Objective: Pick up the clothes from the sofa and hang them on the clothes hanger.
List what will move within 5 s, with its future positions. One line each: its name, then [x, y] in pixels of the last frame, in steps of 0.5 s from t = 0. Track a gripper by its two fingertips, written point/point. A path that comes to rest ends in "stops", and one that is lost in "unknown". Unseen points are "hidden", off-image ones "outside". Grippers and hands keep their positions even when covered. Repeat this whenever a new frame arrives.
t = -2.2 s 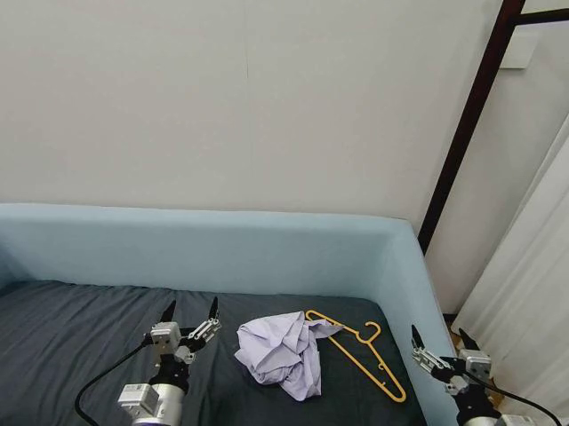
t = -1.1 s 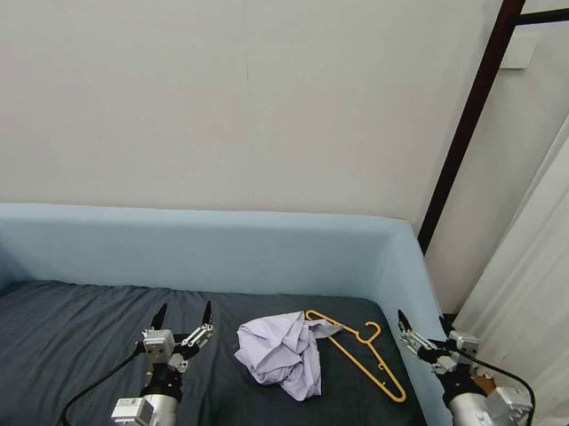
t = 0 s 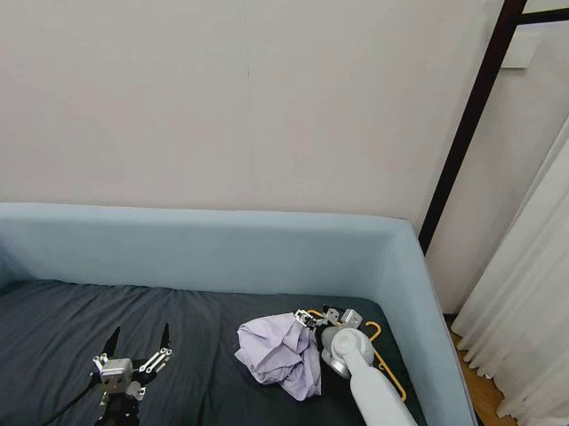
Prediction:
lavender shirt: [284, 351] [284, 351] [284, 351] [284, 350] [282, 344] [312, 288] [343, 233] [307, 266] [295, 306] [283, 346] [278, 362]
robot's left gripper: [121, 330]/[166, 326] [117, 330]/[162, 326] [115, 330]/[160, 326] [121, 328]/[165, 324] [121, 326]/[165, 322] [121, 322]/[165, 318] [108, 320]/[153, 315] [103, 320]/[148, 315] [103, 325]/[149, 320] [106, 318]/[151, 313] [109, 317]/[153, 312]
robot's right gripper: [317, 332]/[298, 314] [307, 337]/[288, 324] [297, 333]/[288, 328] [288, 322]/[288, 322] [285, 293]/[285, 293] [307, 222]/[307, 222] [342, 131]/[342, 131] [281, 228]/[281, 228] [280, 398]/[279, 399] outside [333, 403]/[304, 407]

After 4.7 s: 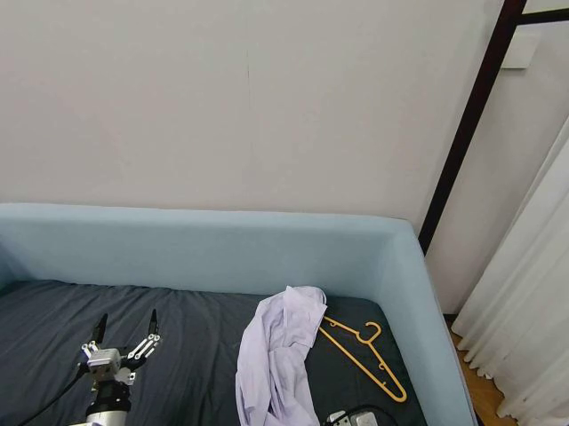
lavender shirt: [278, 362] [278, 362] [278, 362] [278, 362] [278, 362] [278, 361] [278, 360] [305, 333] [331, 305] [357, 277] [309, 364]
robot's left gripper: [107, 317]/[151, 312] [108, 319]/[152, 314] [95, 326]/[141, 320] [96, 329]/[143, 322] [100, 330]/[147, 324] [105, 327]/[151, 321] [105, 325]/[151, 319] [108, 321]/[153, 314] [106, 317]/[151, 311] [99, 315]/[146, 308] [88, 322]/[136, 315]
robot's right gripper: outside [331, 348]/[306, 343] [320, 334]/[300, 320] [320, 344]/[300, 331] [306, 344]/[296, 337] [306, 341]/[305, 341] [308, 307]/[308, 307] [318, 258]/[318, 258] [348, 181]/[347, 181] [362, 84]/[362, 84] [269, 284]/[269, 284]

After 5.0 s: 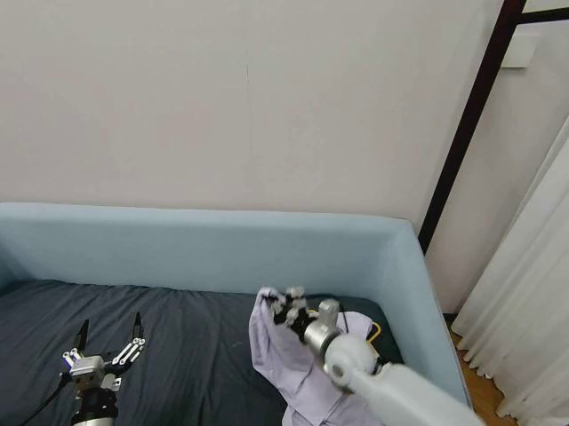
lavender shirt: [309, 364] [311, 366] [310, 366] [309, 366] [309, 366] [309, 366] [309, 366] [308, 356] [310, 332] [309, 300] [296, 302]
robot's left gripper: [88, 322]/[136, 315] [88, 327]/[135, 319] [94, 326]/[140, 318] [103, 321]/[149, 314] [109, 320]/[153, 314] [107, 322]/[151, 315] [106, 322]/[150, 315] [112, 318]/[156, 313] [179, 303]/[211, 313] [203, 308]/[238, 324] [235, 312]/[269, 328]
robot's right gripper: [269, 284]/[269, 284] [256, 343]/[251, 344] [289, 356]/[267, 360] [365, 341]/[336, 350] [383, 369]/[354, 376] [368, 371]/[349, 374] [358, 368]/[355, 369] [346, 320]/[346, 320] [328, 224]/[328, 224] [300, 166]/[300, 166] [303, 168]/[303, 168]

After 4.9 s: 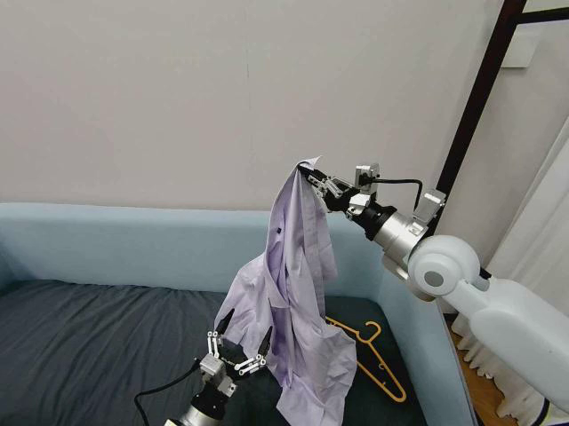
robot's left gripper: [233, 312]/[268, 328] [245, 312]/[280, 320] [240, 312]/[275, 323] [230, 313]/[262, 334] [241, 302]/[269, 323] [252, 294]/[281, 308] [256, 278]/[280, 291] [252, 283]/[260, 287] [250, 294]/[262, 299] [244, 294]/[270, 306] [258, 303]/[270, 308]
robot's right gripper: [303, 168]/[302, 168] [304, 168]/[304, 168] [296, 169]/[296, 169] [296, 162]/[296, 162] [290, 169]/[290, 169] [285, 168]/[285, 168] [281, 171]/[281, 171] [284, 171]/[283, 171] [291, 168]/[291, 168] [291, 169]/[291, 169] [297, 170]/[297, 170]

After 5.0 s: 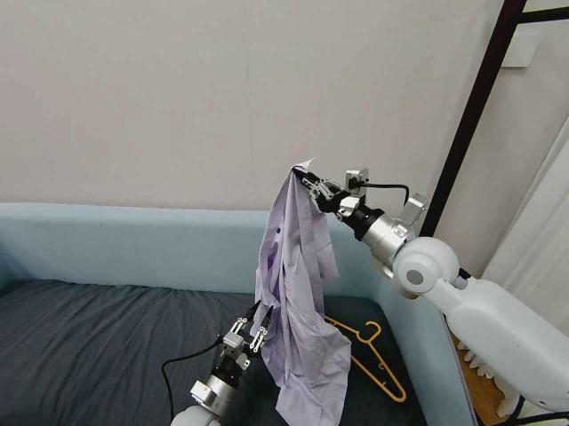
lavender shirt: [301, 302] [301, 303] [301, 303] [300, 303] [288, 290] [264, 251] [262, 190] [287, 279] [271, 248] [277, 285] [283, 323]
robot's left gripper: [258, 303]/[270, 308] [268, 309]/[275, 312] [257, 300]/[279, 309] [265, 304]/[270, 306] [245, 275]/[245, 275] [202, 168]/[202, 168] [179, 96]/[179, 96] [216, 200]/[216, 201] [191, 168]/[192, 168] [190, 146]/[190, 146] [228, 249]/[229, 249]
robot's right gripper: [297, 170]/[297, 170] [297, 172]/[297, 172] [297, 175]/[296, 175] [296, 175]/[296, 175] [310, 167]/[310, 167] [337, 156]/[337, 156] [354, 90]/[354, 90] [362, 181]/[361, 181] [356, 143]/[356, 143] [365, 158]/[365, 159] [345, 254]/[344, 254]

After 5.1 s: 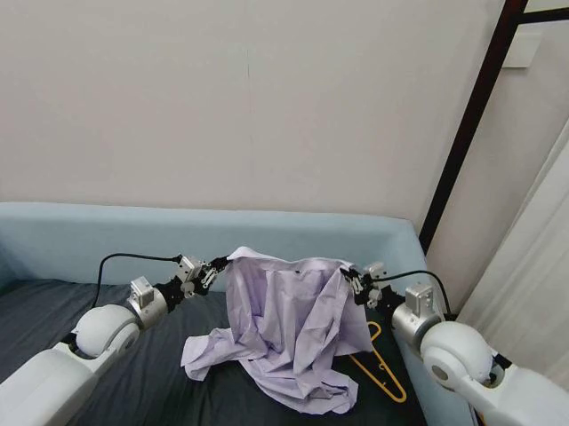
lavender shirt: [284, 330] [276, 335] stops
orange clothes hanger: [359, 351] [359, 351] [359, 351] [359, 351] [359, 351] [366, 342] [371, 298] [350, 280] [320, 290] [317, 287] [314, 284]
robot's left gripper: [229, 258]/[229, 258] [209, 249]/[209, 249] [207, 244]/[207, 244] [210, 241]/[210, 242] [215, 242]/[215, 242] [218, 245]/[218, 245] [223, 246]/[223, 247] [218, 248]/[218, 248] [215, 247]/[215, 247] [221, 243]/[221, 243] [237, 247]/[237, 247]
robot's right gripper: [343, 268]/[343, 268] [376, 320]/[363, 323] [383, 330]/[361, 341] [388, 344]/[367, 351] [383, 350]/[372, 354] [379, 356]/[378, 357] [394, 305]/[393, 305] [374, 276]/[373, 277] [350, 290]/[349, 291] [341, 285]/[340, 287] [327, 285]/[326, 286]

